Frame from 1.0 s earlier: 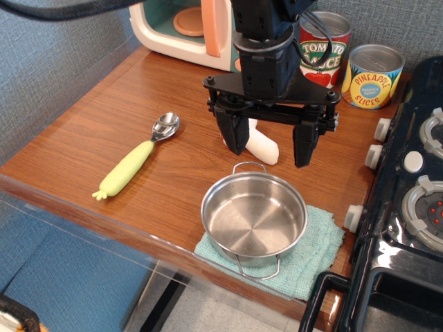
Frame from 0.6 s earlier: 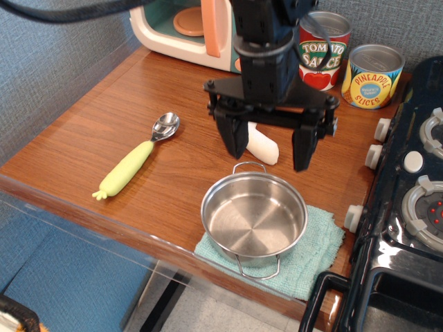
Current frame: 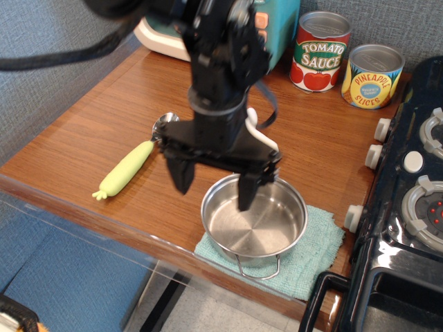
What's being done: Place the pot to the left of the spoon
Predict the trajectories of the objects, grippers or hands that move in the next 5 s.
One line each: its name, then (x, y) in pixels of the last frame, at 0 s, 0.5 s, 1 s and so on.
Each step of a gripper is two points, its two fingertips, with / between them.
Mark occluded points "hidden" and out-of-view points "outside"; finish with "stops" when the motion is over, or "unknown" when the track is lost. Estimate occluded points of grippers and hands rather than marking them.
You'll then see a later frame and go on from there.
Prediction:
steel pot: (254, 219) (254, 219) (254, 219) (235, 154) (216, 88) (121, 89) (78, 106) (89, 124) (87, 130) stops
black robot gripper: (183, 193)/(244, 210) (177, 221)/(229, 235) (190, 230)/(217, 239) (178, 162)/(197, 165) (165, 94)/(176, 90) (73, 97)/(84, 94) (30, 113)/(41, 112) (40, 123)/(54, 122) (32, 120)/(55, 120) (44, 102)/(79, 105) (57, 84)/(102, 90)

